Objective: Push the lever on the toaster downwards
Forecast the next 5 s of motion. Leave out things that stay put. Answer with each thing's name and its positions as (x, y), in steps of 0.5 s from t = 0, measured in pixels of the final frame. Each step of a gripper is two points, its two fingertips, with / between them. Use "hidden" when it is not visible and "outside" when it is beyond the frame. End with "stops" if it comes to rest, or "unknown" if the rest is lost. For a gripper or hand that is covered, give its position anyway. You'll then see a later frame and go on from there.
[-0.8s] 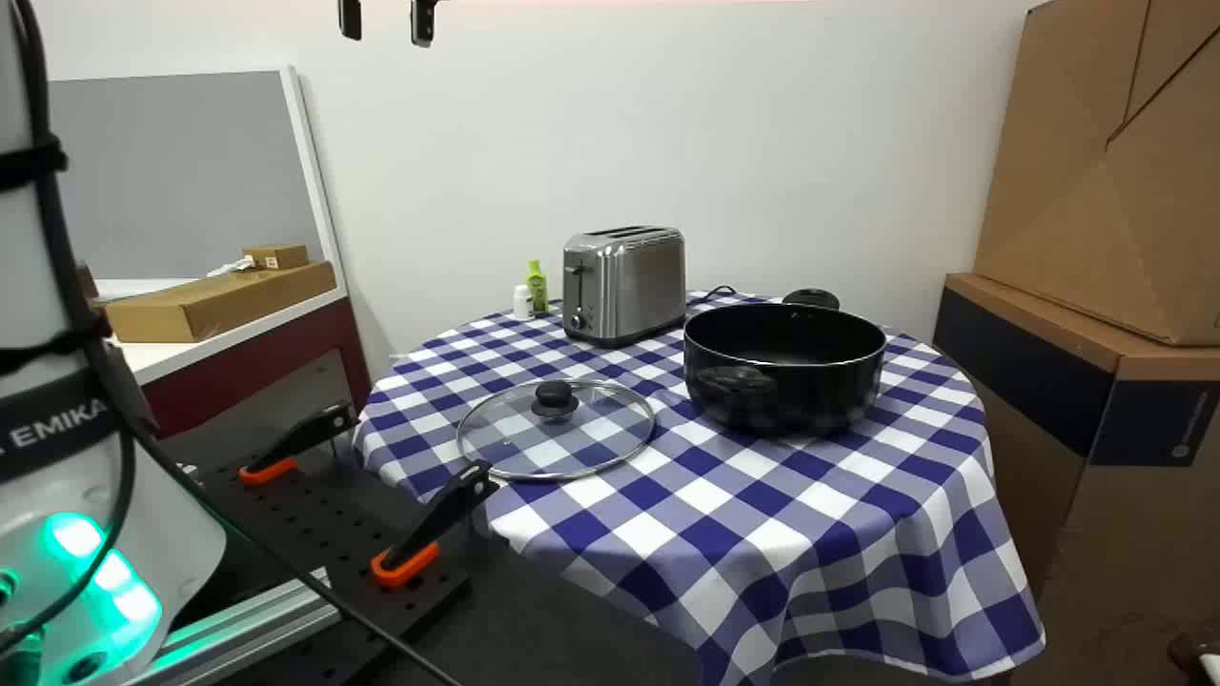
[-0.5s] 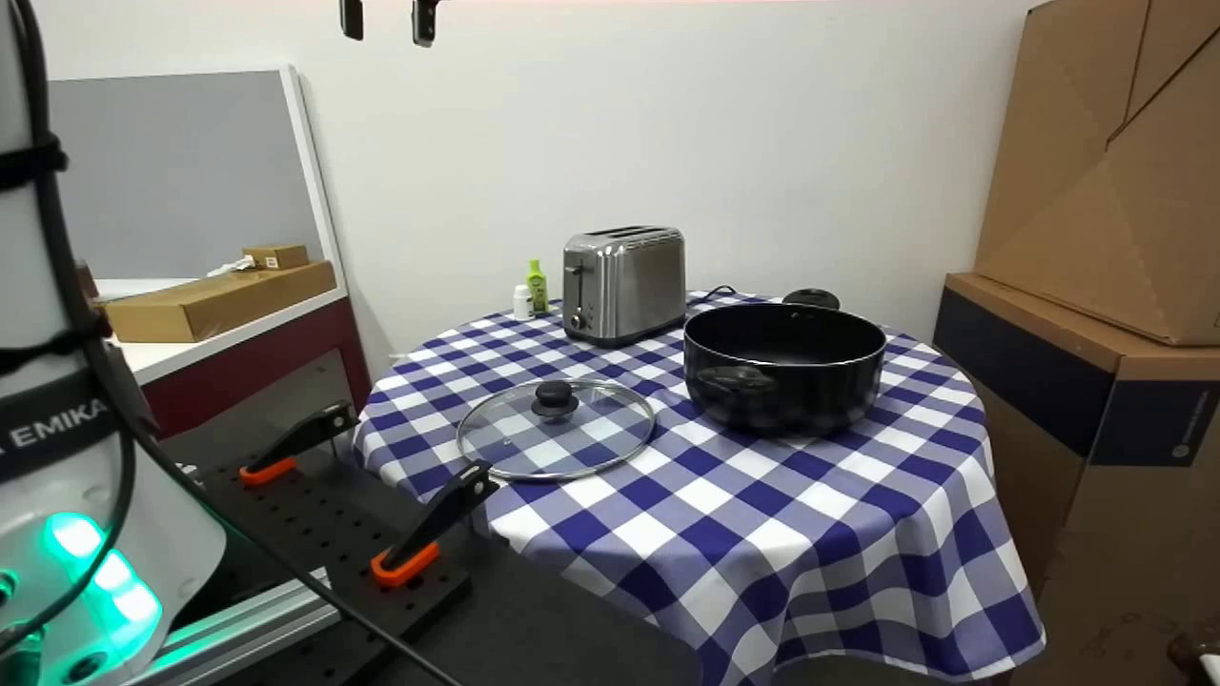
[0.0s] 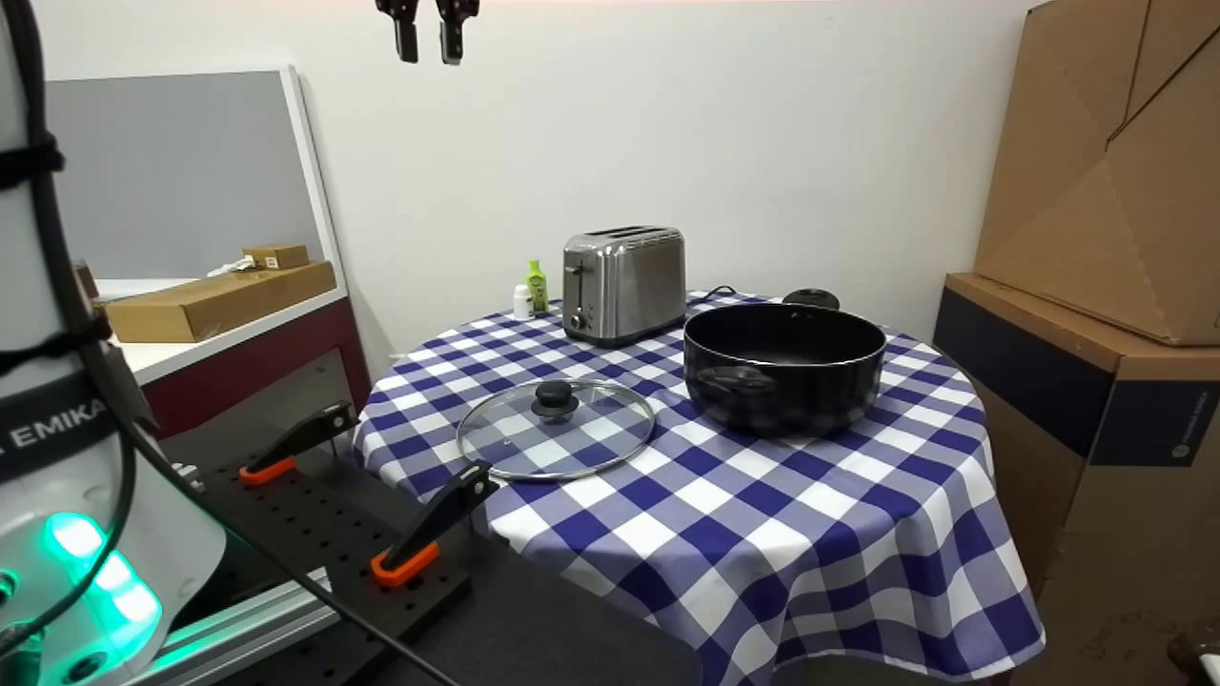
toaster lever: (576, 269) (576, 269) (576, 269) (576, 269) (576, 269) (576, 280) (576, 293) (576, 298) stops
gripper: (456, 65)/(415, 63) (522, 108)/(517, 109) (551, 173)/(551, 173) (570, 211)/(569, 211) (569, 243)/(569, 244) (574, 271)/(573, 271) (572, 292)/(572, 292) (572, 299)/(572, 300) (556, 290)/(556, 290) (546, 235)/(544, 235) (537, 179)/(506, 179)

